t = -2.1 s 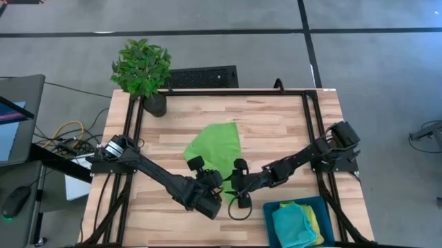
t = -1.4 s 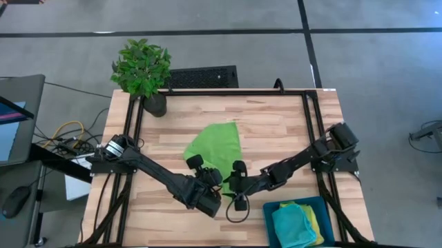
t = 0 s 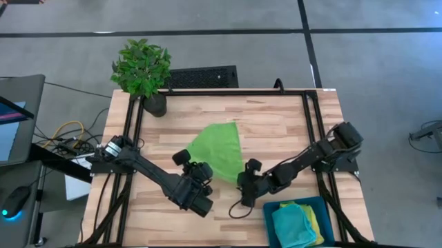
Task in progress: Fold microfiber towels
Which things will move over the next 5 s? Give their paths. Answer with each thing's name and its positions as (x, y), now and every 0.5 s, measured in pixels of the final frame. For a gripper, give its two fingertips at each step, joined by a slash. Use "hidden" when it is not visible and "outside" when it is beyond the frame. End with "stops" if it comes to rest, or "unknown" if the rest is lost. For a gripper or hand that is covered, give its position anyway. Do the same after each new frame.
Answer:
green microfiber towel: (215, 156) (214, 154) (212, 151) (212, 149) stops
robot's left gripper: (201, 162)/(201, 162) (198, 170)/(198, 170) (185, 173)/(185, 173) (182, 154)/(182, 154) (181, 142)/(182, 143) (179, 136)/(183, 140) (183, 146)/(186, 151) (190, 165)/(192, 171) (187, 162)/(189, 167) (187, 158)/(188, 162) (184, 159)/(185, 159)
robot's right gripper: (237, 188)/(238, 177) (240, 187)/(241, 181) (237, 167)/(237, 167) (235, 139)/(235, 139) (236, 134)/(236, 133) (235, 137)/(237, 132) (233, 143)/(236, 134) (235, 171)/(234, 160) (235, 174)/(233, 163) (233, 168)/(233, 158) (230, 160)/(231, 150)

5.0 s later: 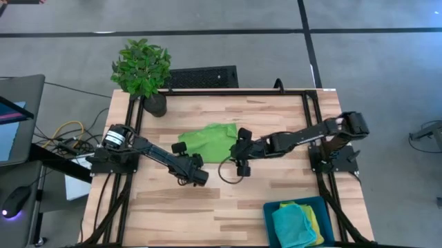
green microfiber towel: (211, 146) (213, 145) (216, 144) (222, 143) (227, 142) (231, 140) stops
robot's left gripper: (184, 159)/(185, 159) (193, 155)/(193, 155) (216, 147)/(216, 147) (227, 145)/(227, 145) (233, 146)/(233, 146) (241, 141)/(241, 141) (244, 140)/(243, 141) (241, 131)/(241, 137) (223, 143)/(223, 150) (219, 146)/(220, 153) (219, 146)/(220, 153)
robot's right gripper: (230, 160)/(231, 150) (228, 157)/(228, 148) (227, 157)/(227, 148) (232, 157)/(232, 147) (239, 160)/(239, 149) (242, 163)/(241, 153) (243, 163)/(243, 153) (246, 155)/(247, 145) (248, 147)/(250, 137) (243, 148)/(244, 138) (242, 142)/(243, 137)

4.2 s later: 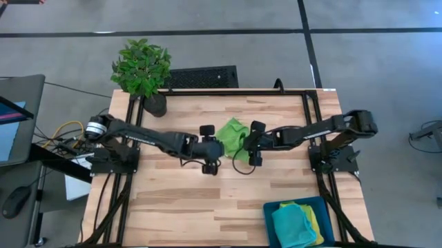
robot's left gripper: (221, 144)/(221, 151) (219, 146)/(220, 153) (218, 146)/(219, 153) (225, 150)/(226, 156) (238, 161)/(238, 167) (234, 148)/(235, 154) (230, 139)/(231, 145) (231, 128)/(232, 134) (229, 122)/(230, 127) (226, 116)/(228, 122) (229, 141)/(229, 148)
robot's right gripper: (245, 149)/(246, 139) (243, 145)/(244, 137) (242, 139)/(242, 138) (240, 140)/(240, 140) (241, 140)/(241, 140) (241, 140)/(241, 140) (242, 140)/(242, 140) (252, 131)/(252, 131) (253, 136)/(253, 136) (255, 131)/(255, 129) (253, 132)/(256, 126)

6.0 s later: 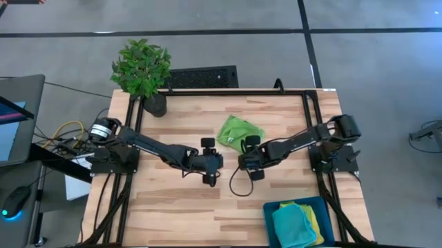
green microfiber towel: (240, 135) (240, 135) (240, 134) (248, 141) (262, 160) (274, 183) (286, 206) (294, 221) stops
robot's left gripper: (221, 155)/(221, 161) (221, 155)/(222, 162) (221, 155)/(222, 162) (221, 157)/(222, 164) (223, 163)/(224, 169) (223, 168)/(224, 174) (231, 173)/(231, 181) (231, 173)/(231, 181) (230, 175)/(231, 182) (230, 183)/(230, 191) (230, 188)/(229, 195)
robot's right gripper: (248, 160)/(247, 153) (250, 154)/(249, 147) (252, 150)/(252, 147) (261, 152)/(261, 152) (278, 165)/(278, 164) (301, 195)/(300, 195) (312, 227)/(311, 226) outside (311, 247)/(309, 244) (309, 247)/(305, 239) (309, 243)/(305, 235)

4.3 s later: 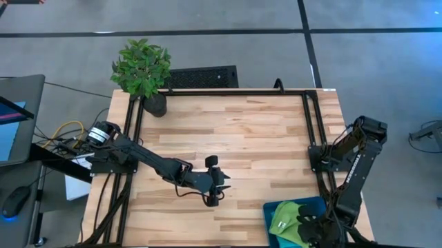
robot's left gripper: (230, 178)/(231, 186) (230, 188)/(229, 195) (228, 190)/(226, 198) (211, 176)/(209, 184) (186, 160)/(184, 167) (174, 148)/(174, 155) (170, 150)/(169, 156) (170, 150)/(170, 157) (171, 150)/(170, 157) (171, 149)/(170, 156) (169, 140)/(171, 147)
robot's right gripper: (310, 247)/(306, 240) (310, 247)/(306, 239) (306, 233)/(301, 225) (292, 204)/(291, 203) (289, 191)/(289, 191) (290, 184)/(289, 183) (291, 180)/(291, 179) (291, 177)/(291, 177) (292, 176)/(291, 175) (284, 150)/(284, 149) (283, 141)/(283, 139)

